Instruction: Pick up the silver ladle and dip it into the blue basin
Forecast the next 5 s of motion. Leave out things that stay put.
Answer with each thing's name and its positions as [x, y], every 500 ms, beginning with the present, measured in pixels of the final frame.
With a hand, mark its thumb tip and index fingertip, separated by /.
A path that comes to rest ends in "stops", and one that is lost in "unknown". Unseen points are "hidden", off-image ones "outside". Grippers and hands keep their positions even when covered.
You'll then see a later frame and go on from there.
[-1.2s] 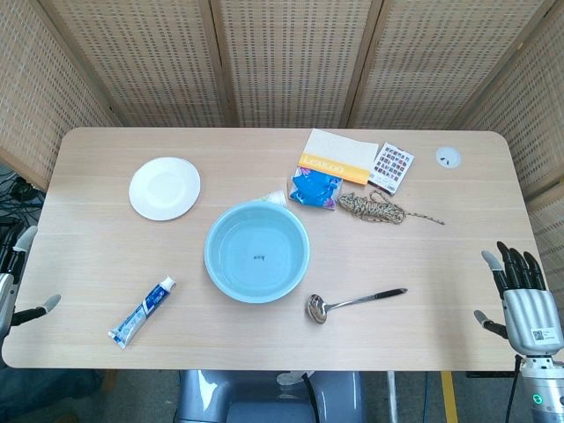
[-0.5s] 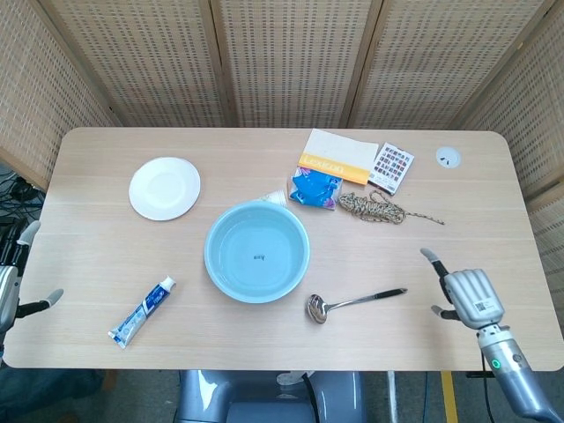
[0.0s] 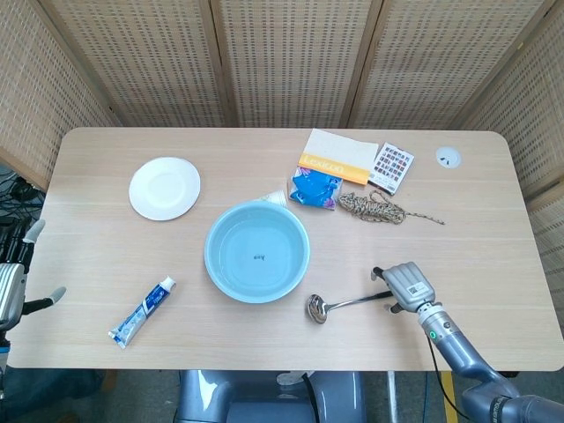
silver ladle with black handle: [355, 303] [355, 303] [355, 303] [355, 303] [355, 303] [358, 309] [363, 320] [359, 315] [348, 291] [298, 256] [267, 233]
left robot hand: [64, 288]/[43, 220] [64, 287]/[42, 220] [64, 287]/[42, 220] [63, 287]/[41, 220] [63, 287]/[41, 220] [64, 287]/[42, 220] [64, 288]/[43, 220] [64, 287]/[42, 220] [63, 284]/[40, 216] [58, 279]/[33, 212] [54, 277]/[28, 210]
right robot hand: [388, 308]/[373, 278] [380, 304]/[370, 285] [380, 303]/[373, 290] [381, 302]/[376, 291] [381, 300]/[377, 293] [384, 304]/[381, 297] [388, 308]/[384, 303] [386, 303]/[380, 298] [376, 279]/[371, 273] [327, 242]/[320, 236] [290, 220]/[283, 215]

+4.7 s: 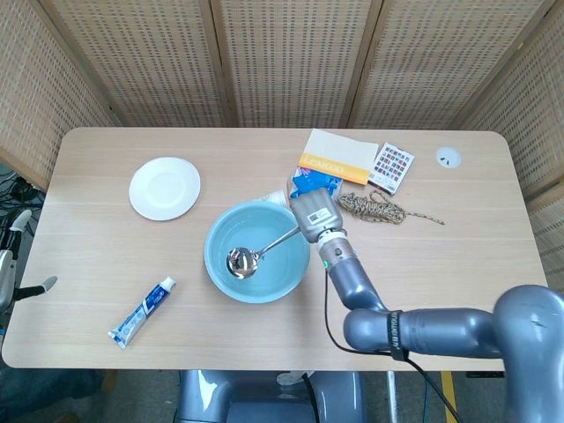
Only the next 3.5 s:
silver ladle with black handle: [277, 243] [260, 226] [274, 214] [285, 226] [289, 243] [289, 239] [290, 233] [292, 228]
left robot hand: [55, 278]/[30, 211] [53, 277]/[26, 210] [55, 277]/[30, 211] [58, 278]/[34, 211] [60, 279]/[36, 212] [63, 280]/[41, 213] stops
right robot hand: [305, 228]/[298, 223] [279, 214]/[272, 210] [286, 204]/[279, 200] [295, 216]/[288, 212] [301, 235]/[295, 230] [306, 230]/[299, 224] [311, 223]/[304, 218] [314, 218]/[308, 213]

